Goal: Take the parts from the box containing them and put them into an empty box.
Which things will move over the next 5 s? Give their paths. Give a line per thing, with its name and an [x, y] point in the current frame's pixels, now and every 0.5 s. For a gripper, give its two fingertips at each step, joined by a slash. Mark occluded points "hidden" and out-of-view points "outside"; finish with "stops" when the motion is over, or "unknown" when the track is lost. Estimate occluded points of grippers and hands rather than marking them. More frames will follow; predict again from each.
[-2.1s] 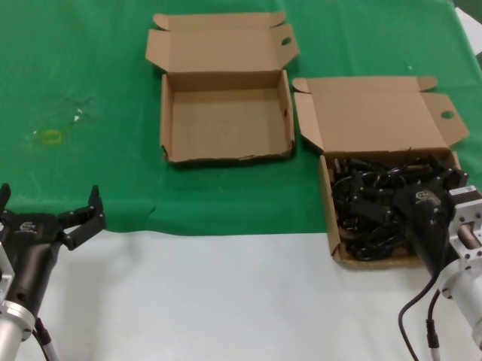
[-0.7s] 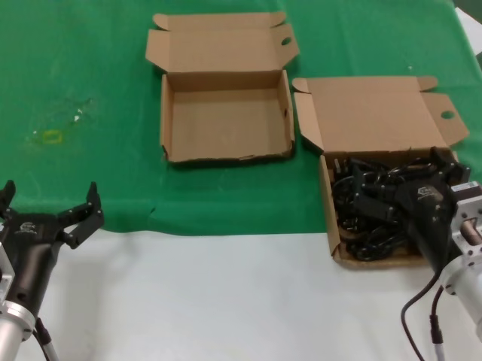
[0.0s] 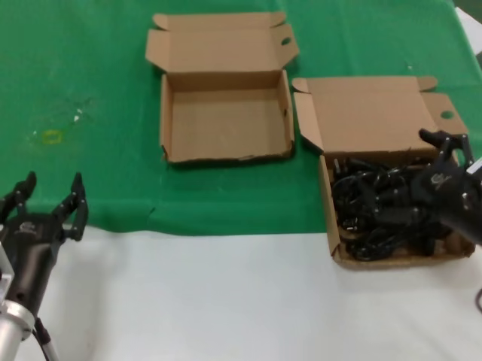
bundled black power cord: [383, 186] [383, 186] [383, 186] [383, 186] [383, 186] [382, 185] [381, 183] [379, 179] [368, 153] [329, 124] [297, 106]
robot's left gripper: [26, 183]/[75, 181] [41, 179]/[62, 179] [48, 178]/[55, 178] stops
robot's right gripper: [364, 183]/[423, 134] [391, 213]/[410, 139] [406, 212]/[392, 137] [388, 203]/[371, 131] [385, 197]/[370, 132] [379, 193]/[368, 144] [370, 179]/[365, 158] [370, 171]/[368, 161] [365, 144]/[364, 137] [322, 113]/[321, 106] [274, 86]/[272, 79]

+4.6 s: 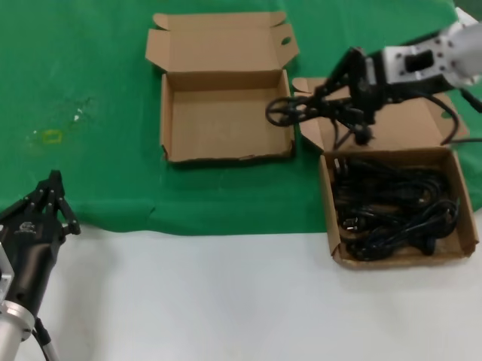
bundled black power cord: [320, 118] [292, 103] [264, 87] [239, 75] [236, 74] [230, 98] [225, 114] stops
robot's left gripper: [49, 178]/[54, 178] [49, 178]/[54, 178] [49, 178]/[54, 178] [49, 178]/[54, 178] [49, 178]/[54, 178] [49, 178]/[54, 178] [49, 178]/[54, 178] [47, 179]/[56, 178] [39, 180]/[64, 179] [20, 184]/[79, 183] [8, 189]/[88, 187]
robot's right gripper: [312, 107]/[310, 99] [266, 82]/[265, 74] [245, 67]/[243, 59] [231, 65]/[230, 57] [229, 66]/[228, 59] [239, 65]/[237, 55] [241, 70]/[237, 48] [243, 87]/[236, 35] [225, 119]/[233, 55] [227, 141]/[257, 79] [254, 153]/[303, 104]

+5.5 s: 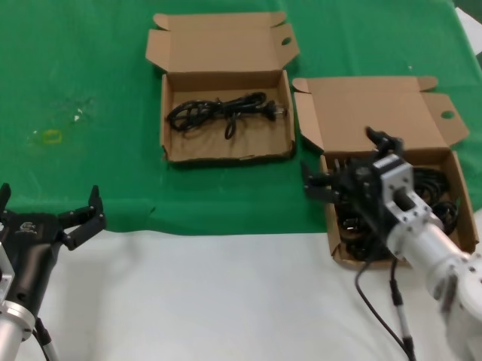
robot's right gripper: [305, 164]/[368, 133] [360, 173]/[433, 156] stops

